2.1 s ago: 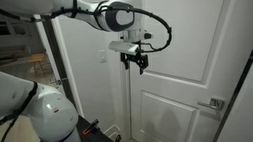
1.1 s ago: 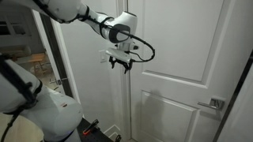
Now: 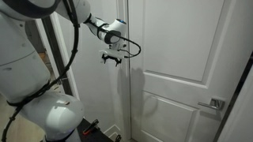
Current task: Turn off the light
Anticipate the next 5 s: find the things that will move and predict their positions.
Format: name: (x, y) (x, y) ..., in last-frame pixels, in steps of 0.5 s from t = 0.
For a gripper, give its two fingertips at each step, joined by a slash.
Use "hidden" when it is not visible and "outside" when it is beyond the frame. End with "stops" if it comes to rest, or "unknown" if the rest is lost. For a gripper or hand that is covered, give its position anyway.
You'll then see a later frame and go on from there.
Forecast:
gripper: (116, 66)/(105, 63) (112, 63)/(102, 61) (109, 61)/(101, 60) (106, 58)/(104, 58) (101, 56)/(101, 56) (100, 57)/(100, 57) (101, 59)/(101, 59) (103, 59)/(103, 59) (103, 58)/(103, 58) (104, 59)/(104, 59) (106, 60)/(106, 60)

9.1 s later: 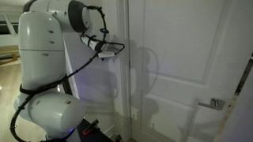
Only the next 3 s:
gripper: (103, 60)/(103, 60) (103, 60)/(103, 60) (105, 62)/(105, 62) (104, 64)/(104, 64) (105, 62)/(104, 62) (107, 58)/(103, 57) (109, 51)/(96, 49)

